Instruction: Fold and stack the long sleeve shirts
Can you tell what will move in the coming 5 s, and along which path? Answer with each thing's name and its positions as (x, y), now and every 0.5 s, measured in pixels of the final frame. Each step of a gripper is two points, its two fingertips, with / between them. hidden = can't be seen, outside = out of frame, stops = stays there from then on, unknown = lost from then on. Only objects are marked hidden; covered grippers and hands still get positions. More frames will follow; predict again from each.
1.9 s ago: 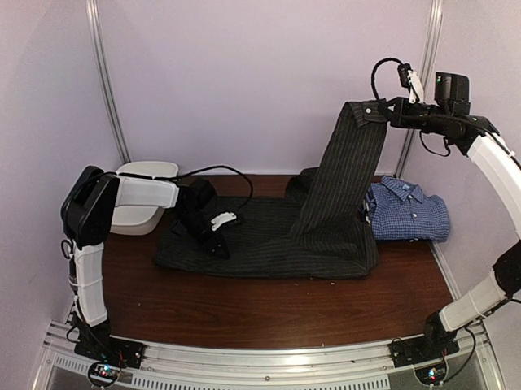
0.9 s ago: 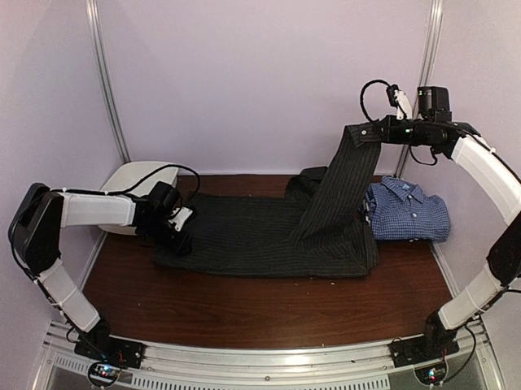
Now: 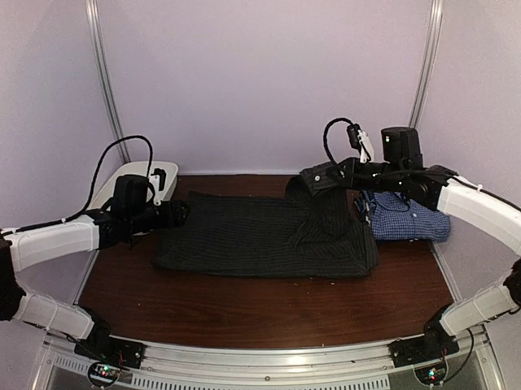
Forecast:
robot's left gripper: (169, 210)/(191, 209) (243, 206)/(253, 207) (269, 227)/(271, 224) (283, 220)/(281, 217) (284, 220)/(284, 220) (253, 208)/(254, 208) (245, 194)/(245, 194) (218, 219)/(218, 219) (199, 254)/(200, 254) (194, 264)/(200, 264) (190, 254)/(190, 254)
robot's right gripper: (328, 172)/(328, 172) (299, 211)/(299, 211) (297, 206)/(297, 206) (297, 208)/(297, 208) (298, 211)/(299, 213) (325, 212)/(338, 219) (324, 247)/(341, 249) (328, 258)/(343, 259) stops

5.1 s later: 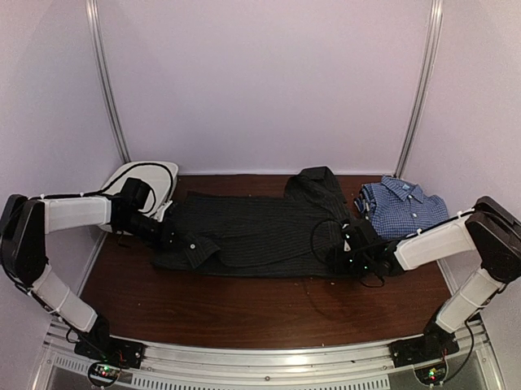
dark pinstriped shirt: (270, 234) (270, 234) (270, 234) (270, 235) (270, 236) (270, 236) (270, 236) (270, 239) (272, 258) (273, 268) (273, 268)
robot's left gripper: (187, 246)/(187, 246) (179, 246)/(182, 246) (183, 249)/(183, 249) (175, 243)/(175, 243) (174, 245)/(175, 245) (163, 230)/(173, 229) (192, 249)/(202, 250) (191, 263)/(202, 264) (182, 292)/(193, 293) (169, 277)/(192, 279) (182, 230)/(211, 233)
robot's right gripper: (327, 260)/(342, 260) (330, 260)/(345, 260) (330, 260)/(345, 260) (333, 261)/(349, 261) (334, 261)/(350, 261) (338, 261)/(355, 261) (328, 247)/(346, 246) (331, 264)/(347, 263) (331, 294)/(348, 293) (333, 258)/(354, 258) (314, 203)/(336, 200)

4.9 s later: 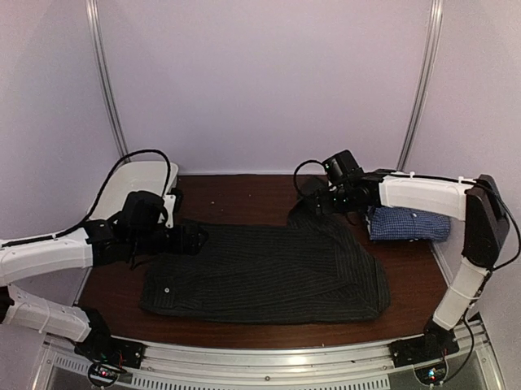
robot's left gripper: (179, 233)/(207, 236) (195, 235)/(223, 242) (198, 237)/(225, 244) (199, 237)/(226, 244) (199, 239)/(227, 245) (199, 242)/(226, 248) (199, 242)/(226, 248) (197, 237)/(223, 246) (211, 204)/(232, 220) (208, 217)/(220, 236) (214, 214)/(222, 229)
robot's right gripper: (317, 204)/(340, 202) (321, 212)/(328, 211) (342, 222)/(352, 222) (317, 178)/(332, 183) (310, 187)/(320, 194) (310, 180)/(310, 180) (319, 161)/(319, 161) (336, 206)/(337, 207) (347, 212)/(348, 213) (349, 218)/(349, 218) (349, 223)/(349, 223)

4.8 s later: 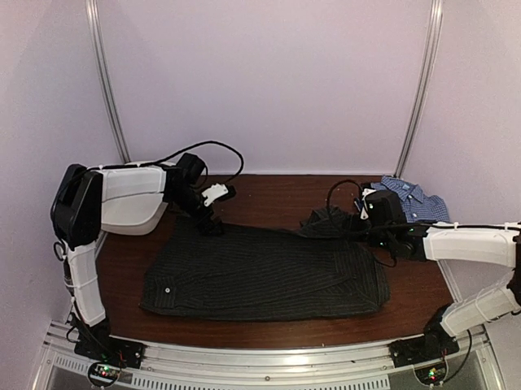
dark pinstriped shirt: (269, 271) (269, 271) (269, 271) (272, 276) (271, 279) stops
robot's left gripper: (212, 214)/(223, 233) (217, 223)/(221, 231) (218, 231)/(218, 231) (216, 247)/(216, 247) (212, 262)/(213, 263) (208, 263)/(213, 273) (208, 237)/(221, 252) (209, 221)/(229, 236) (205, 220)/(227, 234) (205, 220)/(227, 234) (200, 218)/(225, 233)
robot's right gripper: (347, 222)/(348, 222) (351, 224)/(351, 224) (354, 222)/(354, 222) (361, 223)/(361, 223) (365, 246)/(365, 246) (361, 270)/(365, 271) (346, 278)/(368, 279) (322, 245)/(351, 239) (301, 259)/(323, 248) (305, 257)/(317, 250) (318, 246)/(319, 246)

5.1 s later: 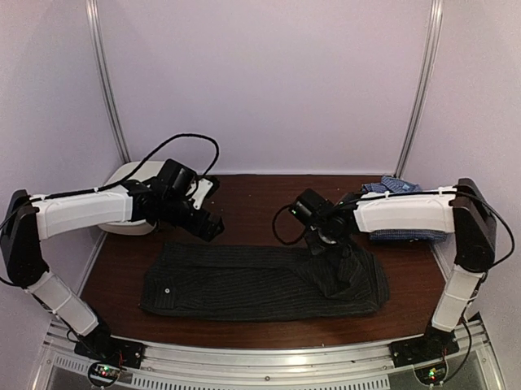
robot's left gripper: (198, 216)/(223, 229) (213, 192)/(236, 202) (245, 194)/(257, 210) (272, 218)/(278, 239) (282, 238)/(286, 261) (280, 239)/(285, 263) (288, 254)/(289, 278) (299, 256)/(300, 279) (316, 252)/(315, 274) (314, 280)/(312, 291) (309, 286)/(308, 300)
robot's right gripper: (323, 238)/(324, 237) (364, 193)/(364, 193) (365, 187)/(365, 187) (388, 181)/(389, 182) (398, 223)/(398, 223) (407, 237)/(407, 237) (387, 229)/(388, 229) (395, 207)/(395, 207) (399, 197)/(399, 197) (402, 200)/(403, 200) (396, 227)/(396, 227)

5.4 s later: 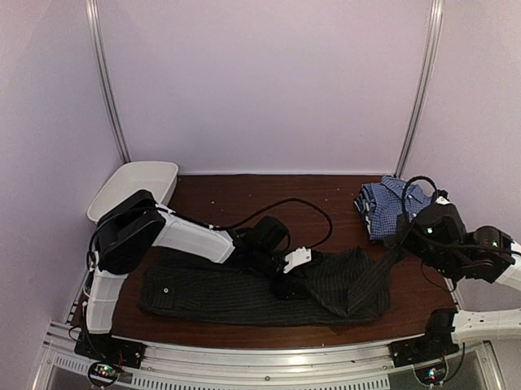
robot's left gripper: (307, 278)/(307, 298) (307, 268)/(310, 289) (304, 265)/(310, 279) (297, 260)/(307, 271) (295, 254)/(309, 269) (297, 242)/(311, 258) (294, 243)/(308, 259) (290, 234)/(308, 246) (300, 217)/(317, 214) (292, 226)/(304, 215) (283, 235)/(295, 222)
robot's right gripper: (405, 227)/(405, 227) (419, 215)/(419, 215) (402, 212)/(406, 214) (389, 211)/(408, 217) (391, 240)/(408, 248) (378, 241)/(391, 249) (383, 238)/(383, 238) (387, 213)/(387, 213) (351, 234)/(351, 234) (322, 244)/(322, 244) (318, 242)/(318, 242)

